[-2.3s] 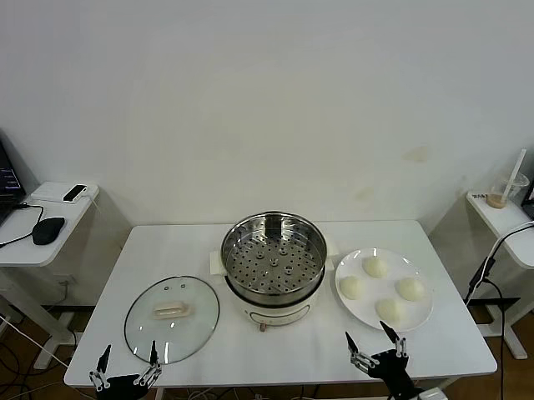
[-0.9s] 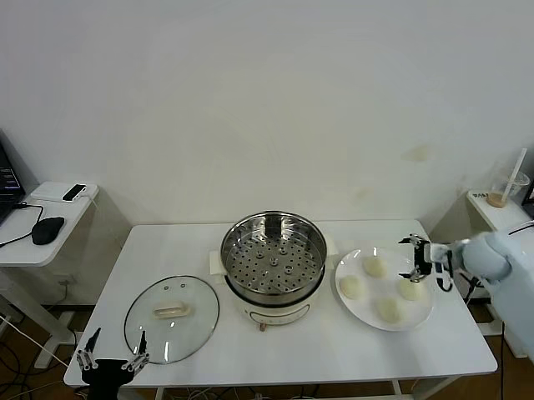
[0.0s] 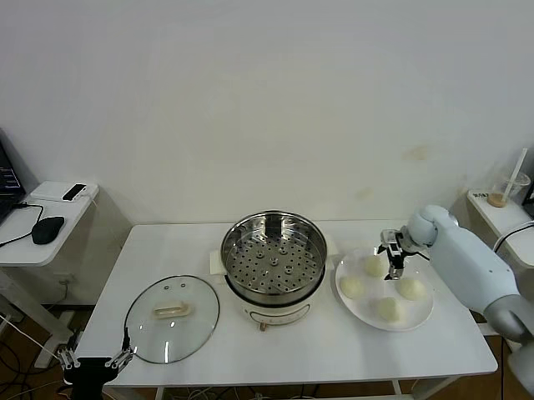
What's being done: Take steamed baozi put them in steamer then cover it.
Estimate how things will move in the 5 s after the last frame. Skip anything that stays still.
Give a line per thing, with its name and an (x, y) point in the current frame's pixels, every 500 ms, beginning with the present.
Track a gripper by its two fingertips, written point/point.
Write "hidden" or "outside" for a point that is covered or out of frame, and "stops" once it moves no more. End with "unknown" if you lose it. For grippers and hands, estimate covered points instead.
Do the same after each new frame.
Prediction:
white baozi: (375, 266) (375, 266) (375, 265) (379, 246) (353, 210) (299, 203) (272, 220) (268, 234) stops
robot's left gripper: (81, 327)/(126, 328) (78, 328)/(124, 328) (76, 326)/(123, 326) (81, 324)/(127, 324) (82, 322)/(128, 323) (72, 318)/(120, 319) (65, 320)/(113, 320) (65, 319)/(114, 319) (64, 319)/(113, 318) (68, 309)/(116, 311) (78, 301)/(125, 305)
robot's right gripper: (379, 255)/(384, 280) (377, 257)/(381, 278) (379, 257)/(383, 273) (380, 230)/(384, 249) (340, 192)/(346, 212) (281, 196)/(293, 215) (264, 219)/(281, 231) (264, 230)/(281, 239) (261, 222)/(287, 236) (301, 198)/(322, 222) (370, 221)/(384, 250)

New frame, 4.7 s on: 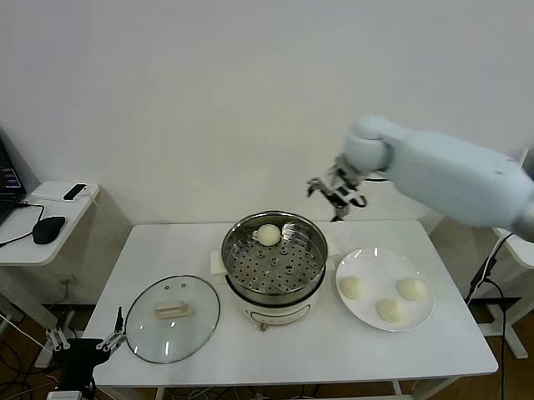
white baozi: (351, 287) (351, 287) (351, 287) (351, 287) (351, 286) (353, 283) (373, 252) (337, 213) (269, 227) (244, 247) (244, 257)
robot's left gripper: (72, 305)/(120, 308) (76, 301)/(124, 305) (70, 306)/(118, 309) (67, 307)/(116, 310) (68, 307)/(116, 310) (68, 307)/(116, 310) (74, 303)/(122, 307) (72, 302)/(120, 306) (63, 302)/(112, 305) stops
robot's right gripper: (334, 200)/(351, 227) (377, 238)/(389, 268) (370, 267)/(379, 296) (353, 272)/(361, 300) (348, 275)/(354, 299) (356, 273)/(361, 292) (368, 233)/(374, 254) (317, 205)/(323, 228) (260, 222)/(264, 244) (243, 242)/(245, 263) (243, 242)/(247, 269)

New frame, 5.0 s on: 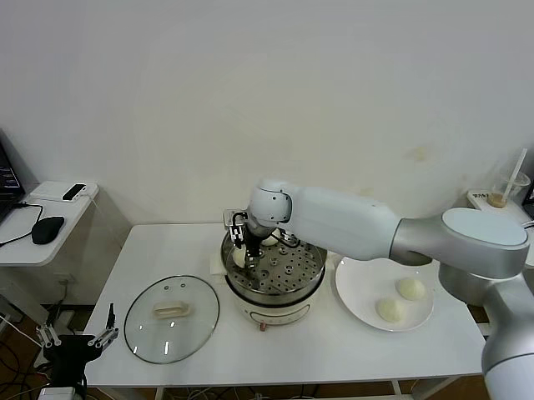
white baozi: (390, 310) (390, 310) (390, 310) (390, 310) (390, 310) (390, 309) (391, 306) (392, 296) (384, 257) (345, 215) (315, 240)
robot's left gripper: (62, 302)/(111, 304) (63, 299)/(112, 302) (67, 301)/(116, 304) (67, 303)/(115, 307) (65, 309)/(114, 312) (64, 309)/(113, 312) (65, 309)/(113, 312) (65, 307)/(114, 310) (67, 305)/(116, 308) (60, 306)/(110, 309) (51, 309)/(102, 311)
robot's right gripper: (243, 242)/(247, 269) (273, 219)/(283, 249) (348, 230)/(361, 260) (387, 270)/(400, 301) (395, 287)/(407, 318) (388, 294)/(398, 323) (389, 299)/(396, 322) (394, 289)/(400, 309) (385, 240)/(390, 260) (326, 200)/(333, 221) (273, 231)/(285, 251)

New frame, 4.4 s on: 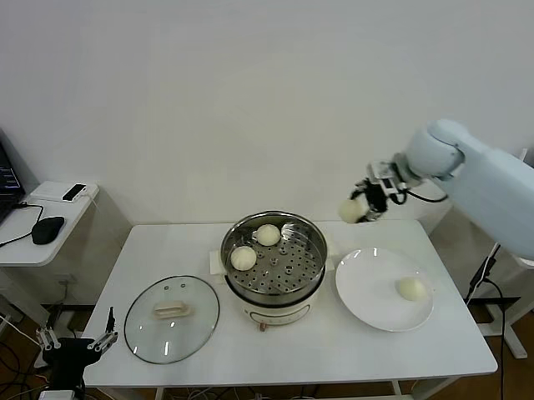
white baozi: (351, 210) (321, 235) (292, 259) (273, 275) stops
white baozi: (411, 288) (411, 288) (411, 288) (411, 288) (411, 288) (411, 288) (411, 288) (411, 288) (411, 288) (411, 287) (411, 271)
robot's left gripper: (62, 305)/(111, 308) (52, 309)/(103, 311) (50, 311)/(101, 312) (49, 310)/(100, 311) (48, 307)/(99, 308) (57, 303)/(106, 306) (69, 298)/(116, 303) (72, 301)/(119, 306) (66, 304)/(114, 309) stops
robot's right gripper: (341, 200)/(347, 221) (278, 224)/(289, 244) (266, 261)/(283, 277) (265, 271)/(286, 285) (265, 250)/(292, 270) (311, 215)/(329, 242) (390, 233)/(399, 263) (421, 266)/(429, 295) (414, 273)/(422, 301) (411, 278)/(416, 299) (411, 265)/(416, 283)

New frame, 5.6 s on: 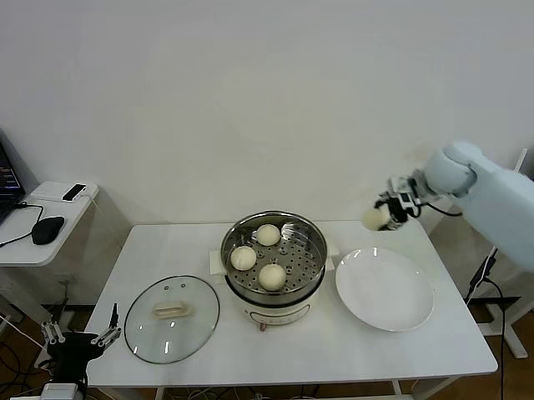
white baozi: (375, 218) (313, 217) (293, 234) (291, 248) stops
robot's left gripper: (67, 300)/(115, 304) (65, 302)/(113, 306) (60, 301)/(108, 305) (60, 301)/(108, 305) (60, 300)/(109, 303) (67, 297)/(114, 300) (83, 300)/(127, 305) (115, 290)/(140, 310) (153, 296)/(159, 319) (167, 294)/(171, 316) (166, 281)/(171, 303)
robot's right gripper: (371, 208)/(375, 229) (312, 210)/(316, 231) (296, 227)/(299, 247) (294, 239)/(297, 260) (295, 222)/(298, 252) (309, 203)/(301, 235) (350, 195)/(322, 218) (437, 244)/(400, 252) (467, 275)/(426, 276) (480, 291)/(437, 289) (477, 298)/(433, 296)

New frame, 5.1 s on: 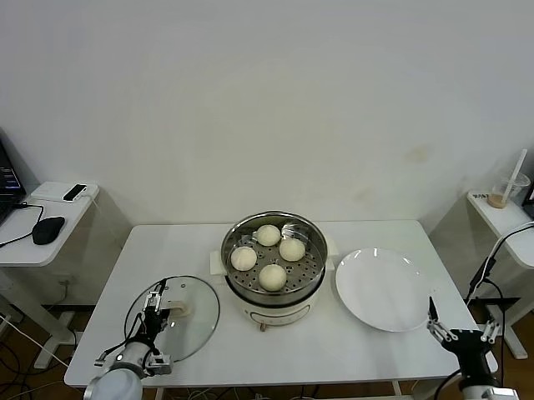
glass lid with cream handle: (172, 319) (165, 313) (159, 308) (153, 302) (175, 282) (197, 262) (219, 242) (248, 245) (269, 249) (277, 252) (274, 252)
robot's left gripper: (164, 280)/(170, 302) (162, 286)/(166, 298) (163, 288)/(163, 290) (147, 274)/(148, 276) (131, 250)/(132, 252) (170, 230)/(171, 233) (209, 211)/(210, 213) (237, 210)/(238, 213) (264, 215)/(265, 217) (271, 218)/(271, 221) (270, 219)/(270, 222)
robot's right gripper: (475, 298)/(432, 297) (467, 298)/(425, 298) (461, 296)/(420, 297) (455, 295)/(414, 297) (449, 296)/(409, 299) (435, 302)/(396, 306) (413, 305)/(376, 312) (399, 307)/(363, 317) (392, 312)/(358, 322) (389, 313)/(356, 324) (389, 314)/(356, 326)

